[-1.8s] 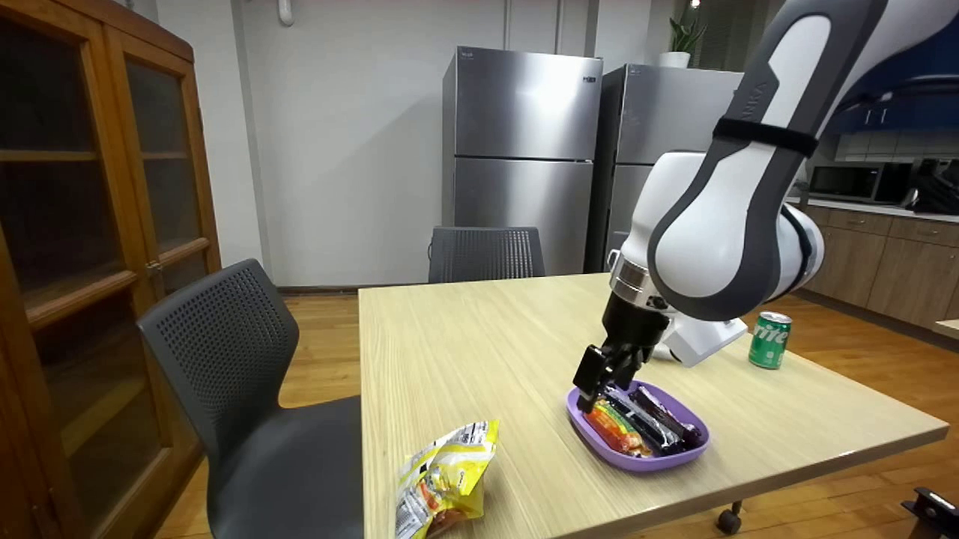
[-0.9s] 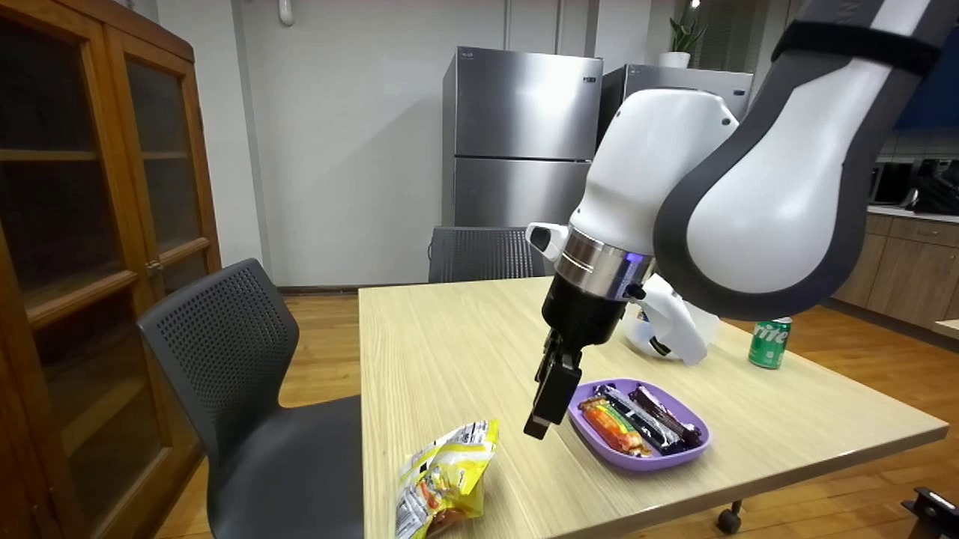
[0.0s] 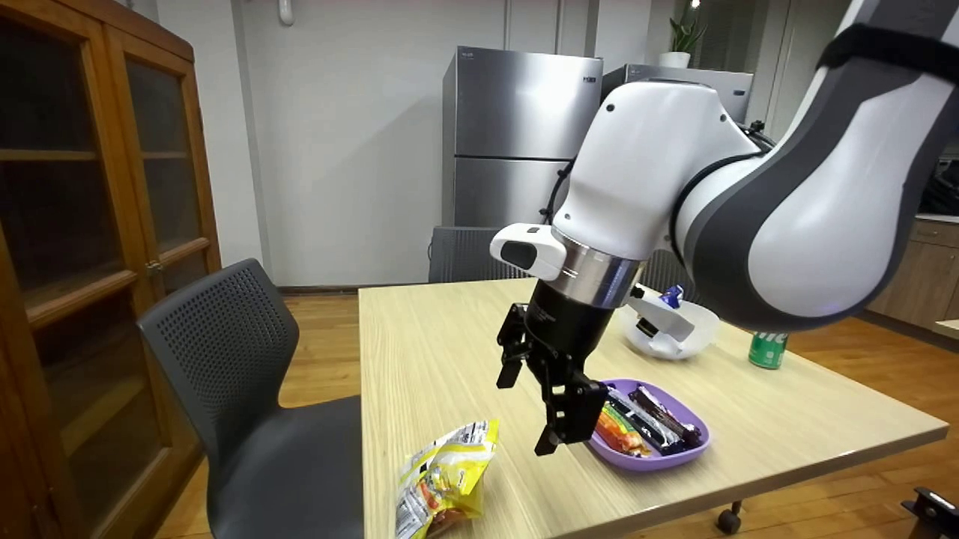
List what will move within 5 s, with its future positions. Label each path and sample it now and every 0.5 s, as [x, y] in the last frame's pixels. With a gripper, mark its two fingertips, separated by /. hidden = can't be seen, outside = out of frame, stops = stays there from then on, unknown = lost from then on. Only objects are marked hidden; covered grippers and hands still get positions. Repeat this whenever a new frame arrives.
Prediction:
yellow Lay's chip bag: [447, 481] [447, 481] [447, 481] [447, 481] [447, 485] [441, 483] [439, 479] [448, 458] [474, 418] [505, 376] [536, 335]
gripper: [502, 388]/[542, 447] [471, 386]/[526, 438] [458, 413]/[518, 458] [456, 416]/[517, 459] [465, 435]/[507, 465] [482, 451]/[489, 456] [487, 451]/[488, 452] [484, 428]/[485, 429] [508, 387]/[508, 388] [535, 352]/[535, 353] [561, 316]/[561, 316]

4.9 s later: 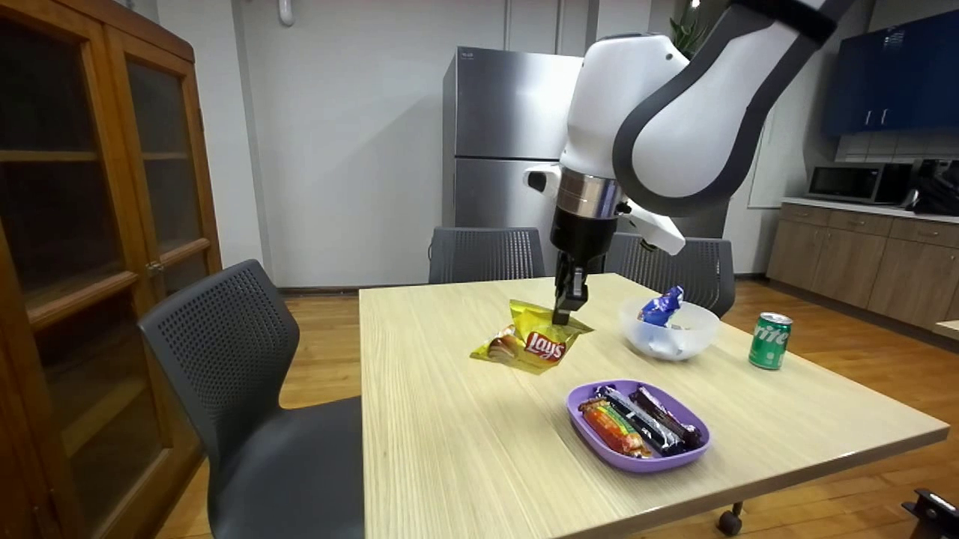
yellow Lay's chip bag: [532, 338] [564, 313] [595, 287] [628, 264] [672, 265] [718, 274] [733, 281] [721, 287] [704, 291] [684, 294] [679, 297]
gripper: [557, 320]/[558, 320] [584, 295]/[584, 295] [614, 275]/[614, 275] [651, 250]/[651, 250] [700, 250]/[700, 250] [750, 255]/[750, 256] [764, 264]/[764, 264] [751, 276]/[751, 276] [728, 275]/[728, 275] [711, 278]/[711, 278] [706, 279]/[705, 279]

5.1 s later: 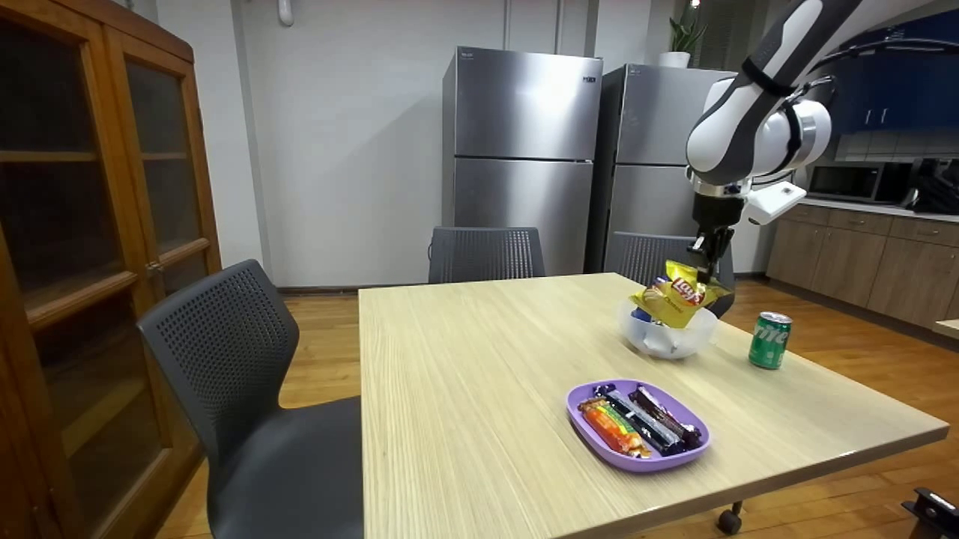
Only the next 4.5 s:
yellow Lay's chip bag: [677, 298] [679, 316] stops
gripper: [704, 280]/[704, 280] [706, 283]/[700, 289] [712, 275]/[696, 290] [706, 274]/[688, 291] [718, 292]/[699, 310] [757, 318]/[733, 334] [778, 340]/[748, 352] stops

